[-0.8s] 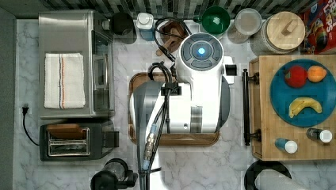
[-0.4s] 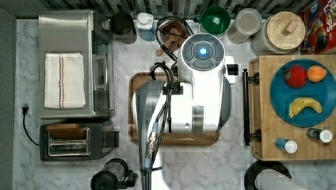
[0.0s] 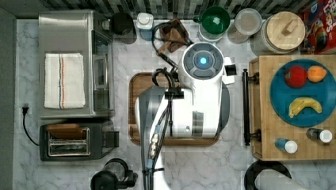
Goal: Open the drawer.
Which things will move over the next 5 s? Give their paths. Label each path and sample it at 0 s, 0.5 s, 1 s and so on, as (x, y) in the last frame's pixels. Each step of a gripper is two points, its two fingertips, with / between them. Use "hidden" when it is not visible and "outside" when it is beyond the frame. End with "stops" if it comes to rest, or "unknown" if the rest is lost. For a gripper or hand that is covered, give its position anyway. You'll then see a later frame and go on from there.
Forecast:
gripper: (206, 93)/(184, 78) (219, 105)/(195, 100) (241, 108)/(217, 105) (258, 103)/(233, 103) (264, 98)/(239, 100) (268, 99)/(244, 100) (268, 107)/(245, 106) (265, 107)/(242, 105) (252, 107)/(230, 107) (250, 105)/(227, 105) (246, 116)/(224, 117)

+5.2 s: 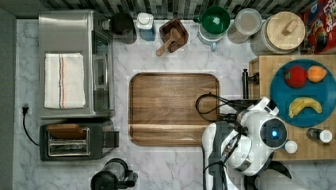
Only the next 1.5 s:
gripper: (249, 115)/(227, 115) (251, 107)/(229, 101) (225, 103)/(204, 97) (205, 104)/(184, 100)

